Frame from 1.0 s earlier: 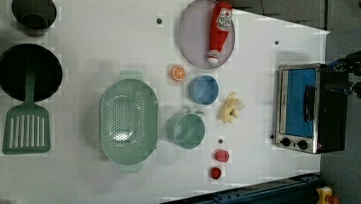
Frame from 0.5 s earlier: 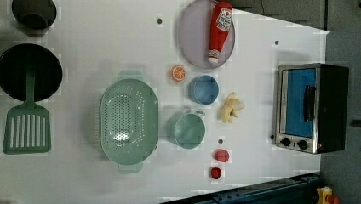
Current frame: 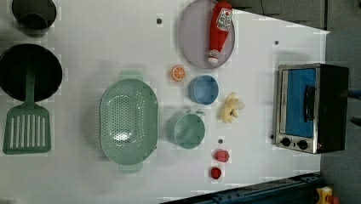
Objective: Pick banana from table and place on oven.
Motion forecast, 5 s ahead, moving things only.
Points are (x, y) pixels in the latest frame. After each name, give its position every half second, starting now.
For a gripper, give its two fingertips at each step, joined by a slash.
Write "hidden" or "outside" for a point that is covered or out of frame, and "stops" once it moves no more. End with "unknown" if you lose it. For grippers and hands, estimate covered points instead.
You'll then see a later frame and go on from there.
peeled toy banana: (231, 108) (231, 108) (231, 108) (231, 109) (231, 109) (242, 111) (295, 115) (334, 113) (337, 109) (347, 122) (345, 120)
black robot gripper: (340, 93)/(350, 119) (262, 101)/(277, 121) (238, 101)/(251, 118) (234, 97)/(245, 112) (232, 101)/(241, 111) (242, 103)/(249, 111) (297, 105)/(305, 115) (335, 103)/(344, 114) (337, 100)/(346, 109) (346, 113)/(355, 122) (349, 111)/(359, 126)

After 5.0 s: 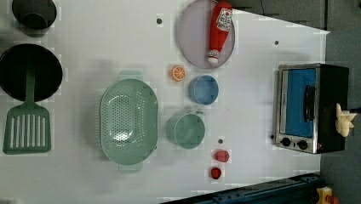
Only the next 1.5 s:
black robot gripper: (349, 111)/(359, 126) (350, 104)/(359, 130) outside outside

